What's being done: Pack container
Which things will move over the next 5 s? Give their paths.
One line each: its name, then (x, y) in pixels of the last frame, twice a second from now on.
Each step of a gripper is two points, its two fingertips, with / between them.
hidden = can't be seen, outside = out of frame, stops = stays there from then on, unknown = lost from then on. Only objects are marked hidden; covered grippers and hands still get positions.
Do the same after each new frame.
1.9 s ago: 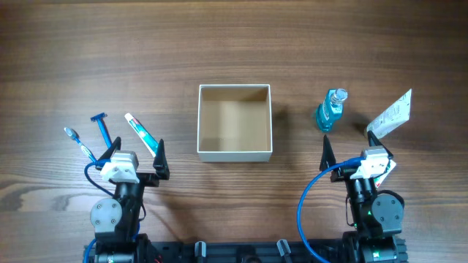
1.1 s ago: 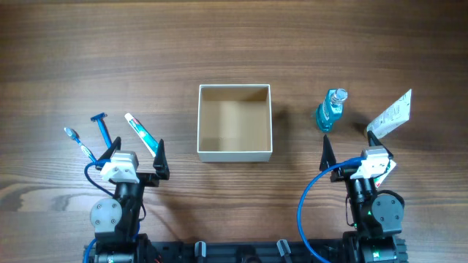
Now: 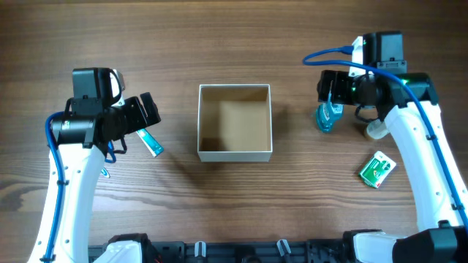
blue mouthwash bottle: (331, 110) (331, 110) (324, 115) (264, 109) (218, 104) stops
white lotion tube: (391, 117) (391, 117) (391, 117) (391, 117) (391, 117) (391, 117) (391, 117) (391, 117) (303, 101) (246, 90) (243, 90)
robot's left gripper: (120, 121)/(155, 108) (120, 121)/(155, 108) (120, 121)/(155, 108) (109, 133)/(146, 119) stops
robot's right gripper: (322, 87)/(361, 90) (320, 100)/(348, 102) (327, 105)/(339, 106) (225, 87)/(239, 83) (215, 94)/(230, 93) (204, 87)/(242, 80) (408, 90)/(448, 115) (396, 116)/(401, 119) (299, 77)/(302, 77) (253, 91)/(255, 91) (283, 61)/(317, 66)

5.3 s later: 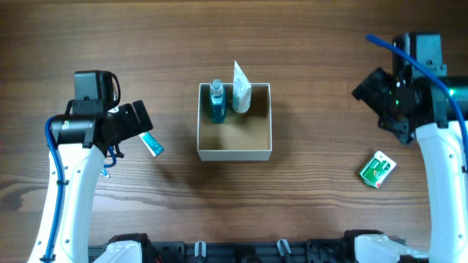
green soap bar: (377, 169) (377, 169) (376, 169) (374, 169) hidden (246, 126) stops
teal toothpaste tube: (144, 135) (144, 135) (144, 135) (144, 135) (144, 135) (144, 135) (144, 135) (144, 135) (167, 118) (223, 132) (230, 144)
robot's left gripper: (105, 132)/(143, 118) (105, 132)/(142, 118) (105, 132)/(143, 119) (105, 133)/(143, 119) (105, 133)/(143, 119) (105, 133)/(143, 119) (128, 147)/(156, 125) (144, 142)/(149, 137) (153, 113)/(154, 113) (227, 123)/(230, 128) (144, 95)/(177, 103)
robot's right gripper: (366, 96)/(398, 126) (377, 149)/(403, 177) (369, 162)/(386, 177) (359, 124)/(374, 132) (244, 125)/(255, 111) (244, 114)/(276, 88) (325, 100)/(361, 111) stops

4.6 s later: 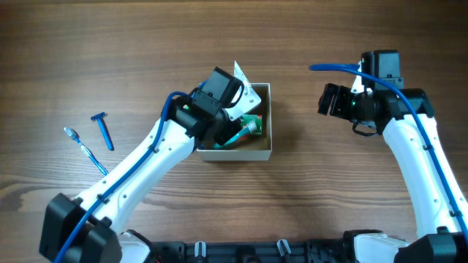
teal toothpaste tube: (235, 137) (228, 145) (225, 149) stops
blue razor: (103, 131) (103, 131) (103, 131) (104, 131) (145, 131) (212, 130) (223, 125) stops
robot's left gripper: (227, 115)/(232, 122) (93, 101)/(128, 96) (95, 136)/(116, 121) (104, 133)/(107, 131) (174, 91)/(175, 91) (237, 125)/(239, 127) (101, 102)/(146, 102) (67, 162)/(90, 135) (91, 152)/(92, 151) (159, 101)/(160, 101) (234, 113)/(236, 121)

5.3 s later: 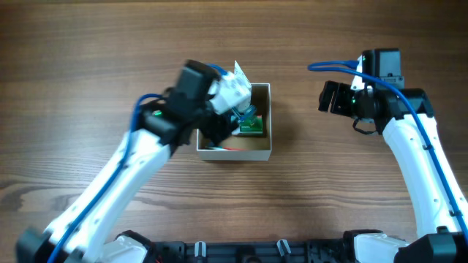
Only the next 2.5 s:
robot's left gripper: (210, 88)/(233, 121) (96, 117)/(140, 116) (101, 159)/(145, 156) (101, 159)/(145, 156) (102, 162)/(145, 159) (127, 138)/(166, 143)
robot's right gripper: (323, 97)/(360, 104) (313, 108)/(354, 106) (324, 140)/(362, 146) (330, 135)/(369, 133) stops

